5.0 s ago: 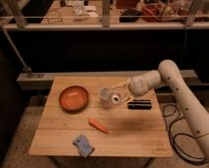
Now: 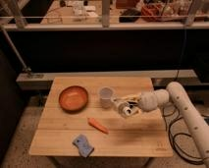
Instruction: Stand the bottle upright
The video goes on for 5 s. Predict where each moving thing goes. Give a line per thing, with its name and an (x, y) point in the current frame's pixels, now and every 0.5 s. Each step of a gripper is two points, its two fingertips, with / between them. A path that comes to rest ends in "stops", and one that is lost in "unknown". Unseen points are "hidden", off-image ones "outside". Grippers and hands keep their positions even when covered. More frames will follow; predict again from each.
clear plastic bottle: (122, 107) (122, 108) (122, 108) (123, 109) (123, 110) (123, 110) (123, 110) (124, 111) (125, 112) (126, 112) (126, 114)
robot's right gripper: (124, 110)/(124, 108) (125, 112)/(124, 109) (125, 113)/(124, 110) (125, 113)/(125, 110) (125, 114)/(125, 111) (126, 114)/(125, 112) (126, 114)/(125, 112) (126, 114)/(126, 112) (126, 113)/(126, 112) (127, 114)/(126, 112) (127, 115)/(127, 113)

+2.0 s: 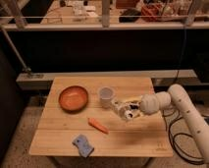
clear plastic bottle: (123, 110) (123, 110) (123, 110) (124, 111) (125, 112) (126, 112) (126, 114) (128, 114) (129, 115) (129, 117) (129, 118)
robot's right gripper: (125, 114)/(125, 111) (126, 114)/(125, 112) (126, 114)/(125, 112) (126, 114)/(126, 112) (126, 113)/(126, 112) (127, 114)/(126, 112) (127, 115)/(127, 113) (128, 115)/(128, 113) (129, 115)/(129, 114) (129, 116)/(129, 114) (130, 117)/(130, 115)

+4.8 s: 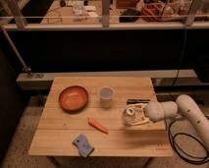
clear plastic bottle: (129, 117) (130, 119) (131, 121) (131, 123) (131, 125) (131, 126) (131, 126) (130, 126) stops
robot's right gripper: (130, 116)/(129, 115) (131, 118)/(131, 116) (132, 120)/(132, 118) (132, 121)/(132, 119) (133, 122)/(132, 120) (133, 123)/(132, 121) (133, 124)/(132, 120) (132, 127)/(131, 118) (132, 129)/(130, 116) stops

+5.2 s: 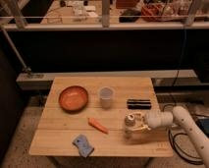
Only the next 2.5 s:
robot's right gripper: (131, 129)/(128, 116) (130, 129)/(128, 116) (130, 131)/(128, 115) (130, 132)/(128, 116) (130, 132)/(127, 116) (130, 134)/(127, 115)

